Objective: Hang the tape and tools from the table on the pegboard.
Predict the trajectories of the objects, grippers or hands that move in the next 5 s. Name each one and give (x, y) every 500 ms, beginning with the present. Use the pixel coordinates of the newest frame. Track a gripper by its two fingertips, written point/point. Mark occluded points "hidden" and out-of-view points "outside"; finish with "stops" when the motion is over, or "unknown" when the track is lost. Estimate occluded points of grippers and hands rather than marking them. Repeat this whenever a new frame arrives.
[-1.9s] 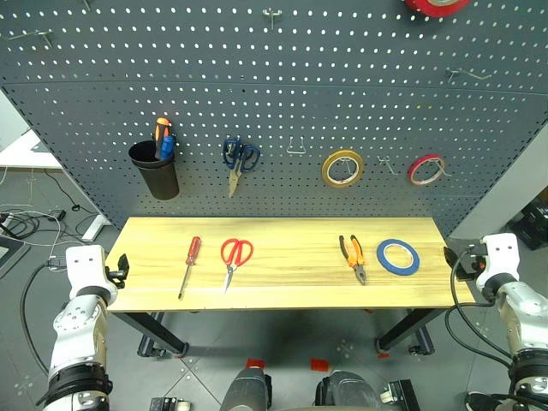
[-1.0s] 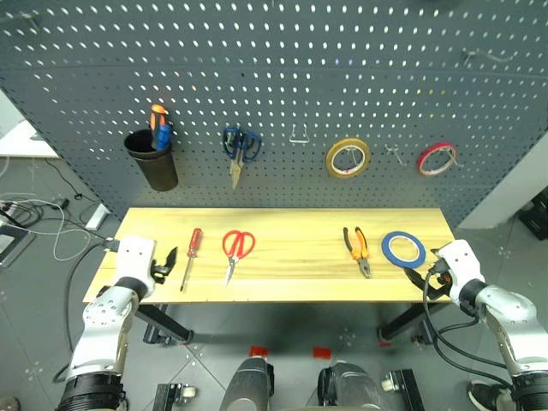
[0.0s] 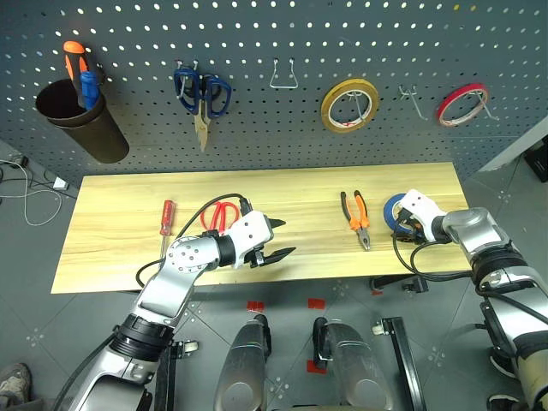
blue tape roll: (405, 214) (432, 220) (427, 135) (409, 117) (403, 117) (399, 114) (398, 114) (404, 116) (412, 119) stops
orange and black pliers: (357, 219) (361, 220) (356, 217) (358, 218) (351, 216) (348, 214) (346, 210) (285, 106) (258, 23) (276, 27) (288, 45)
left gripper: (296, 247)/(286, 223) (313, 242)/(301, 216) (316, 186)/(297, 161) (305, 190)/(286, 167) (266, 226)/(253, 202) (263, 241)/(253, 217) (259, 241)/(247, 218) (231, 209)/(211, 191) (232, 175)/(207, 156) (240, 173)/(216, 155) (244, 180)/(220, 165)
right gripper: (391, 235)/(407, 219) (421, 237)/(428, 233) (400, 170)/(410, 160) (381, 165)/(402, 142) (345, 214)/(375, 205) (336, 218)/(365, 213) (339, 215)/(351, 213) (281, 131)/(294, 127) (253, 49)/(267, 44) (268, 58)/(284, 52) (269, 67)/(300, 64)

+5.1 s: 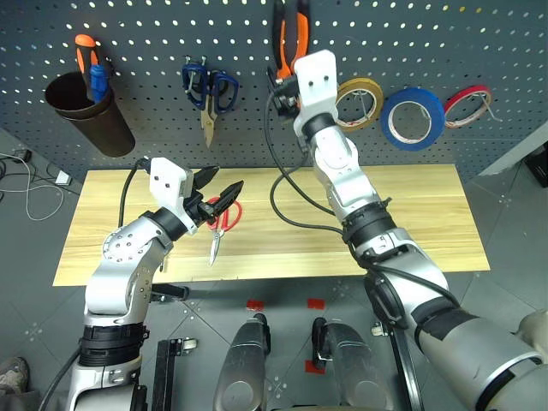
blue tape roll: (412, 119) (413, 120) (413, 121) (412, 124) (409, 125) (410, 126) (403, 124) (399, 123) (394, 121) (398, 120) (400, 120)
orange and black pliers: (289, 47) (292, 57) (294, 58) (295, 65) (292, 66) (293, 66) (286, 66) (280, 65) (274, 65) (277, 63) (280, 61)
red-handled scissors: (220, 223) (220, 223) (221, 224) (222, 223) (218, 215) (208, 163) (207, 114) (200, 116) (194, 118) (195, 115) (195, 112)
red-handled screwdriver: (167, 229) (167, 229) (169, 229) (173, 229) (171, 232) (173, 229) hidden hidden (159, 239) (156, 233) (149, 225)
left gripper: (244, 181)/(220, 166) (224, 233)/(192, 227) (231, 237)/(201, 234) (218, 236)/(210, 235) (212, 231)/(206, 230) (203, 186)/(196, 185) (200, 151)/(189, 150) (190, 179)/(167, 179) (179, 207)/(145, 208) (166, 211)/(138, 213) (159, 205)/(140, 207)
right gripper: (269, 68)/(301, 65) (267, 196)/(297, 175) (256, 237)/(279, 206) (266, 249)/(285, 217) (272, 241)/(292, 204) (275, 212)/(302, 169) (276, 193)/(309, 155) (270, 210)/(302, 177) (265, 227)/(295, 200) (251, 236)/(278, 202) (251, 236)/(273, 197)

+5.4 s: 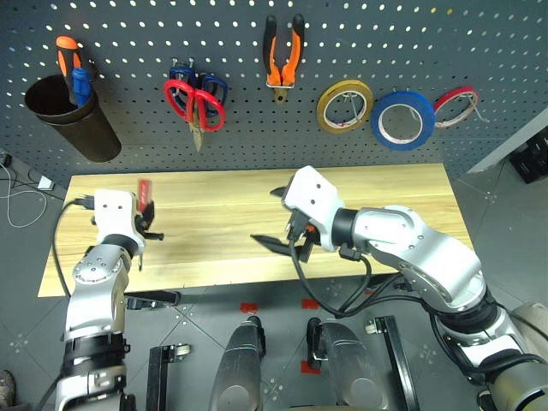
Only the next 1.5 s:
blue tape roll: (402, 121) (398, 128) (395, 132) (394, 134)
orange and black pliers: (283, 59) (284, 70) (284, 74) (284, 77)
red-handled scissors: (195, 110) (199, 118) (202, 121) (202, 122)
red-handled screwdriver: (143, 218) (89, 144) (56, 80) (42, 68)
left gripper: (152, 200)/(142, 201) (98, 121)/(87, 122) (65, 53)/(53, 55) (33, 13)/(9, 24)
right gripper: (250, 235)/(270, 192) (252, 203)/(280, 163) (244, 185)/(277, 146) (240, 174)/(275, 135)

